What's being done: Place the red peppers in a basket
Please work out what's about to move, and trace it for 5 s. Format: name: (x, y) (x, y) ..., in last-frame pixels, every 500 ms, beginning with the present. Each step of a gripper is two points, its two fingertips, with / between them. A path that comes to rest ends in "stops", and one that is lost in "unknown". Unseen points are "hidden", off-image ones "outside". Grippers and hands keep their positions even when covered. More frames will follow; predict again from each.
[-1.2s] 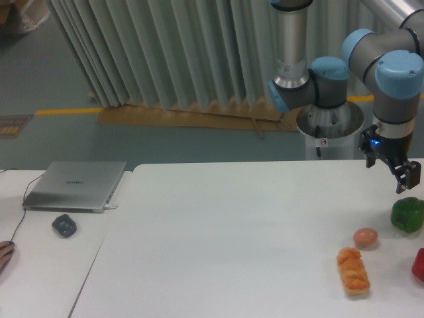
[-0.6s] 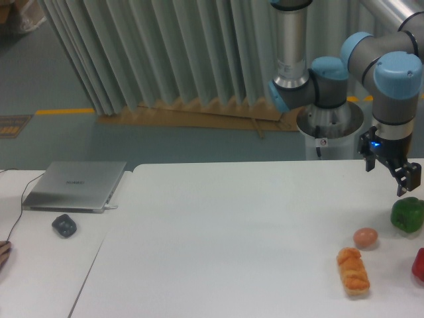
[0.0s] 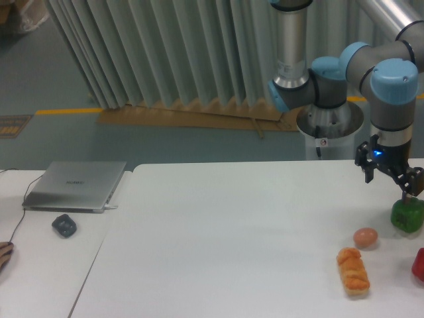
red bell pepper: (421, 265) (421, 265) (421, 265) (421, 265) (421, 265) (421, 265) (421, 265) (419, 254) (422, 236) hidden hidden
robot gripper: (368, 182)/(405, 199) (394, 215)/(422, 215) (401, 236)/(423, 232) (405, 250)/(423, 244) (408, 256)/(423, 251) (410, 262)/(423, 256) (413, 265)/(423, 260) (408, 253)/(423, 249) (415, 233)/(423, 231) outside outside

